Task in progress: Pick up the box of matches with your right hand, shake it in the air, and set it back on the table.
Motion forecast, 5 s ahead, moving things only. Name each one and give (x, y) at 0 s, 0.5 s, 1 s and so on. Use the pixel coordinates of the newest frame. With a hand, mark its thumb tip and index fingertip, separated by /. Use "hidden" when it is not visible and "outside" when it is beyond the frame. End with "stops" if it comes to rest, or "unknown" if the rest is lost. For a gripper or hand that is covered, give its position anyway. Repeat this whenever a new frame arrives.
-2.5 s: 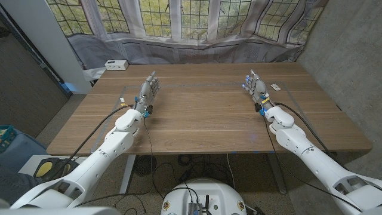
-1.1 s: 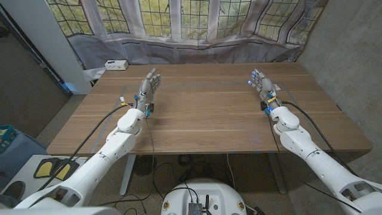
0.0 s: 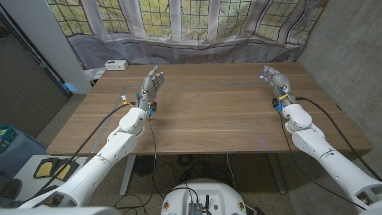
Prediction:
right robot hand: (264, 67)/(266, 66) (267, 65)/(270, 63) (269, 63)/(273, 61) (268, 64)/(276, 59) (270, 65)/(278, 58) (272, 67)/(280, 59) (272, 69)/(280, 61) (271, 70)/(279, 64) (271, 72)/(279, 66) (272, 73)/(280, 69) (272, 75)/(280, 72)

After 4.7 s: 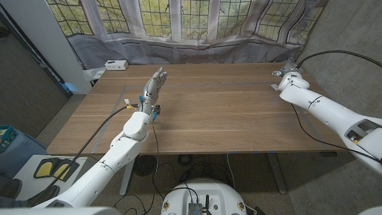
right robot hand: (272, 74)/(281, 70) (272, 76)/(280, 73) (270, 78)/(279, 76) (270, 79)/(278, 78) (269, 80)/(277, 79) (270, 83)/(277, 81) (270, 85)/(277, 82) (269, 86)/(276, 83) stops

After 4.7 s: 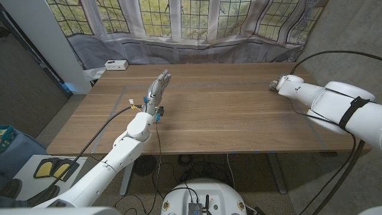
small white matchbox: (275, 87) (275, 87) (275, 87) (276, 87) (276, 87) (276, 87) hidden (278, 84) (275, 80) (272, 75) (270, 73)
right robot hand: (270, 87)/(276, 84) (270, 88)/(276, 84) (271, 89)/(276, 84) (272, 89)/(276, 84) (271, 89)/(276, 84) (272, 89)/(277, 84) (275, 88)/(279, 84) (275, 86)/(278, 82) (272, 82)/(275, 77) (270, 78)/(272, 73) (268, 75)/(270, 70)

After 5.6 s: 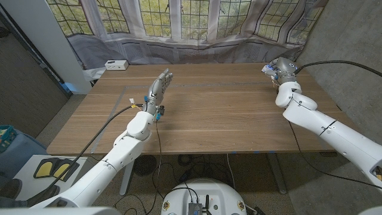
small white matchbox: (267, 69) (265, 65) (252, 58) (228, 68) (220, 79) (223, 78) (244, 54) (276, 48) (288, 56) (290, 53) (277, 44)
right robot hand: (266, 72)/(267, 66) (264, 68)/(266, 62) (252, 63)/(254, 55) (229, 72)/(229, 63) (222, 83)/(219, 74) (225, 83)/(223, 73) (243, 58)/(245, 50) (276, 50)/(280, 44) (291, 59)/(288, 55) (292, 55)/(289, 51) (279, 46)/(279, 40)

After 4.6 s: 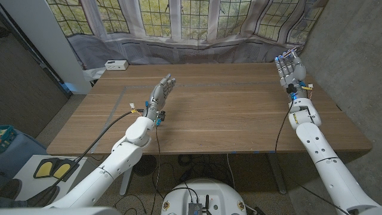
small white matchbox: (290, 53) (273, 42) (249, 43) (225, 58) (216, 80) (219, 86) (229, 72) (253, 54) (277, 49) (297, 51) (294, 51)
right robot hand: (292, 54)/(289, 51) (275, 44)/(277, 38) (249, 44)/(251, 38) (226, 61)/(226, 53) (218, 84)/(217, 76) (220, 89)/(219, 82) (230, 74)/(229, 67) (254, 54)/(255, 48) (279, 49)/(279, 44) (300, 51)/(297, 48) (296, 53)/(294, 48)

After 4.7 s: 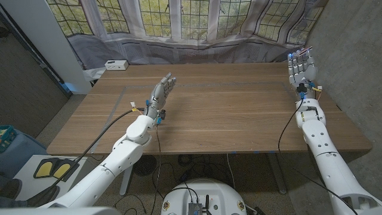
small white matchbox: (305, 51) (286, 51) (267, 51) (251, 53) (247, 59) (246, 62) (244, 65) (242, 67) (240, 70) (238, 74) (240, 78)
right robot hand: (309, 53)/(304, 49) (288, 53)/(287, 48) (268, 53)/(269, 47) (250, 56)/(253, 48) (247, 62)/(249, 54) (246, 66)/(248, 58) (244, 69)/(246, 61) (243, 71)/(244, 63) (241, 74)/(242, 66) (240, 78)/(240, 70) (240, 81)/(241, 74)

